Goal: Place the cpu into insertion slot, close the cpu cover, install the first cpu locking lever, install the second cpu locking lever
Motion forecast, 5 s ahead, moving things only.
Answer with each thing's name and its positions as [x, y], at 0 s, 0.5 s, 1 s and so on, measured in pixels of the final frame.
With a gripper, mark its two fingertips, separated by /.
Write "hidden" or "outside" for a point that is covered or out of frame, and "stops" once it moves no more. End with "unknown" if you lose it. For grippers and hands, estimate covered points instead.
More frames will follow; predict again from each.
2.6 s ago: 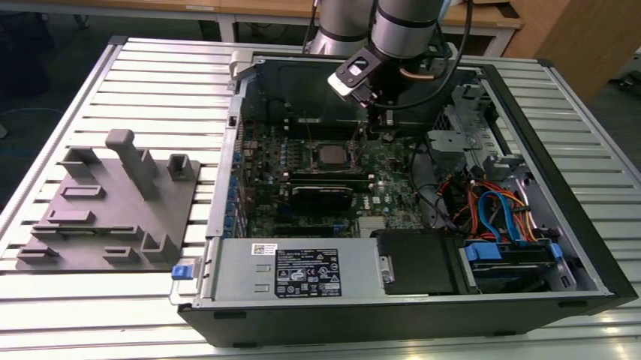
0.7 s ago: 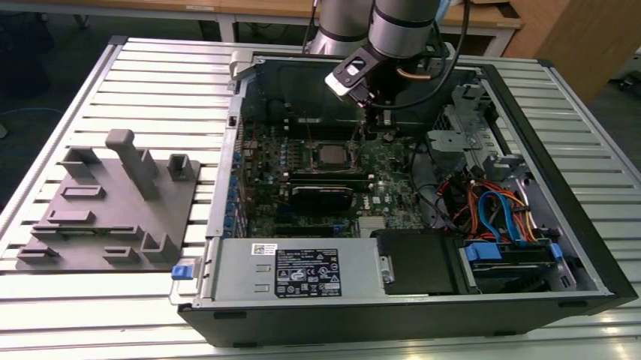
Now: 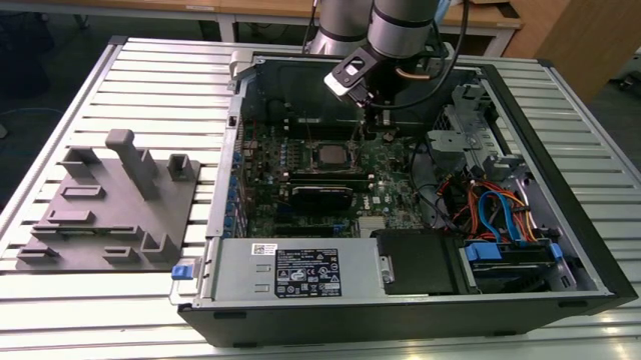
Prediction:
metal CPU socket cover: [355, 142] [355, 141] [354, 141] [354, 141] [354, 141] [353, 141] [353, 141] [344, 147] [333, 154] stops

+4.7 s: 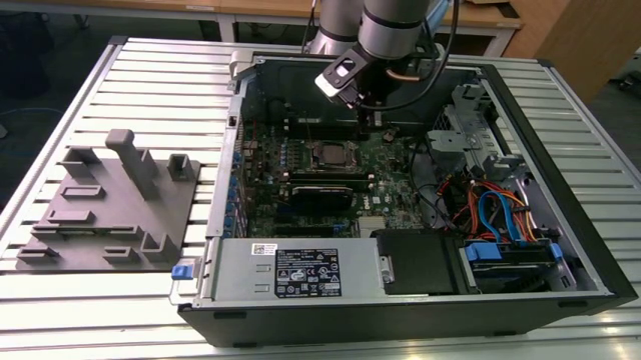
gripper: [360, 143]/[360, 143] [354, 146]/[354, 146] [348, 147]/[348, 147] [343, 148]/[343, 148] [343, 148]/[343, 148] [342, 148]/[342, 148] [342, 148]/[342, 148] [338, 149]/[338, 148] [334, 150]/[334, 150] [330, 151]/[330, 151] [324, 153]/[324, 153]

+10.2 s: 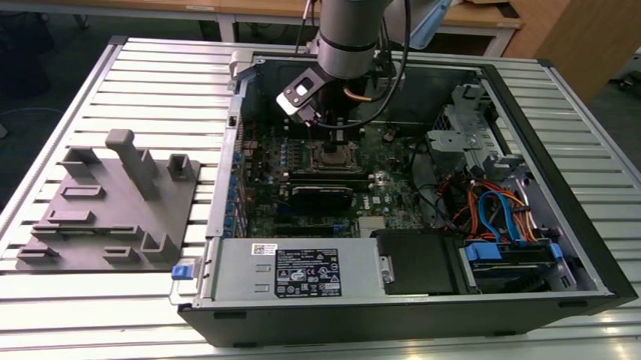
gripper: [329, 155]/[329, 155] [332, 155]/[332, 155] [335, 155]/[335, 155] [335, 155]/[335, 155] [335, 155]/[335, 155] [335, 154]/[335, 154] [335, 151]/[335, 151] [336, 149]/[336, 148] [336, 145]/[336, 145] stops

